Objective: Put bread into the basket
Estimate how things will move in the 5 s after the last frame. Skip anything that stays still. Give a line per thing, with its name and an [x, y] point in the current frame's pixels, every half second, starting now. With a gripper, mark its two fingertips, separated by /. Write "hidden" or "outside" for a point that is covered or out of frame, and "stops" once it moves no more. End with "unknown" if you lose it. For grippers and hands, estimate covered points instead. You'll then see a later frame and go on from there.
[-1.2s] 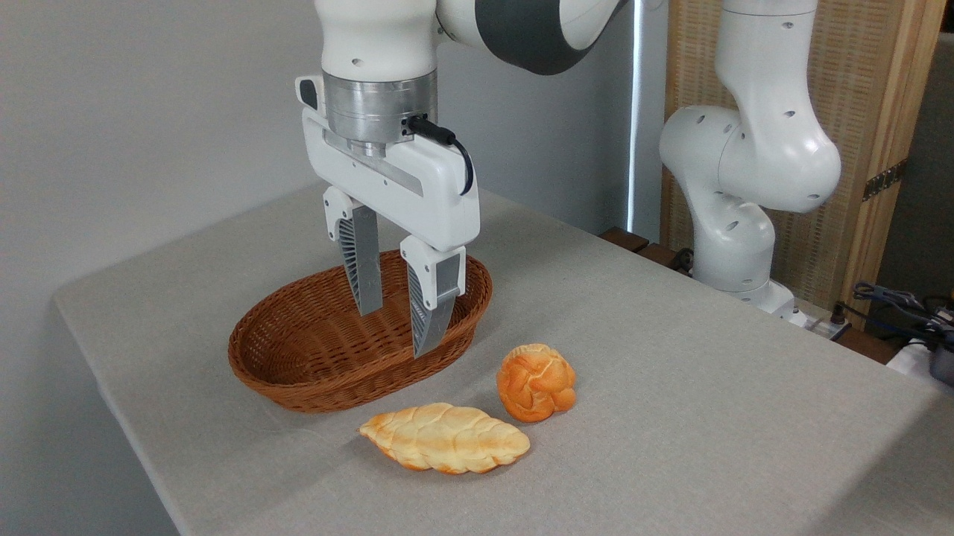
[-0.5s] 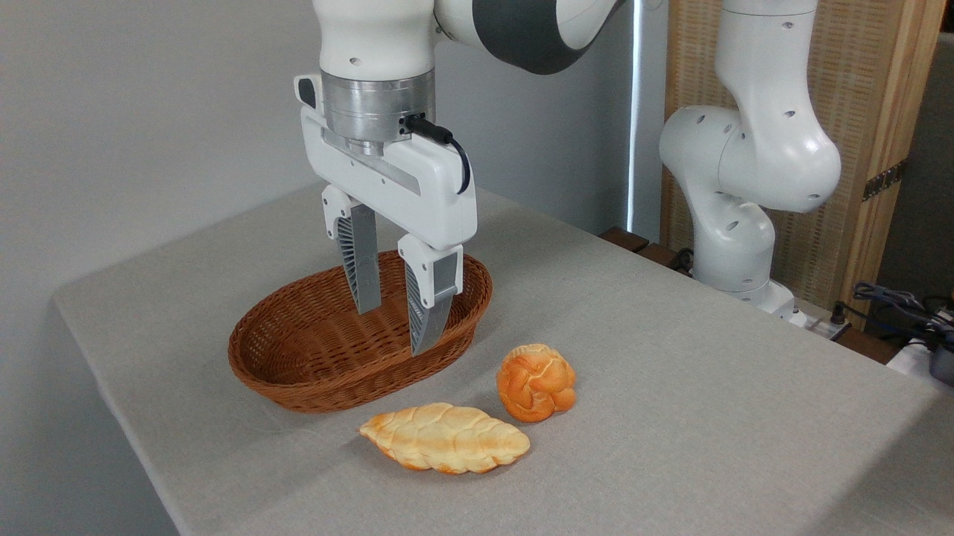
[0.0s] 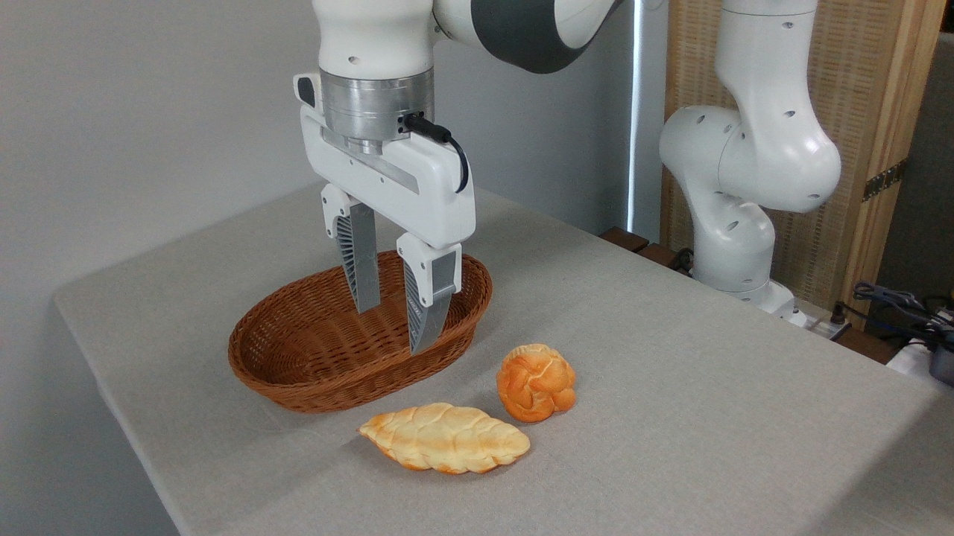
robot gripper: [368, 308]/[422, 350] [373, 307]/[425, 347] [374, 307]/[427, 347] [379, 307]/[432, 347] [389, 314]/[440, 356] [425, 329]/[452, 372] [484, 330]/[493, 375] [522, 332]/[525, 381] [535, 345]/[529, 395] [524, 361]/[511, 401] [520, 363]/[510, 393]

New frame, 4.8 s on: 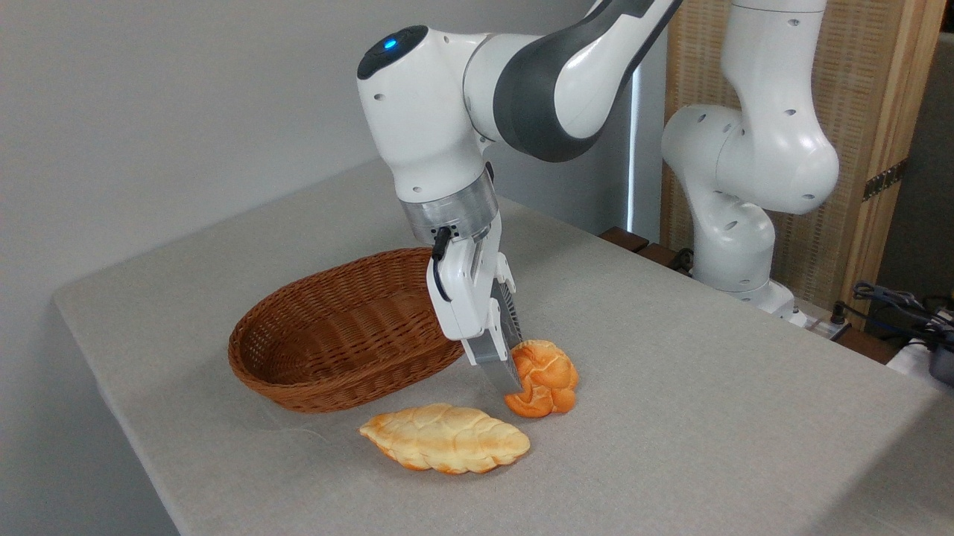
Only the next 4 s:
round orange bread roll: [538, 378] [535, 378] [521, 371] [508, 363] [476, 343] [434, 315] [416, 307] [410, 310] [405, 339]
robot gripper: [522, 363]/[511, 395] [517, 362]/[508, 392] [503, 353]/[496, 382] [489, 343]/[483, 372] [454, 323]/[458, 350] [408, 298]/[429, 326] [389, 292]/[423, 326] [385, 286]/[426, 331] [379, 281]/[425, 331]

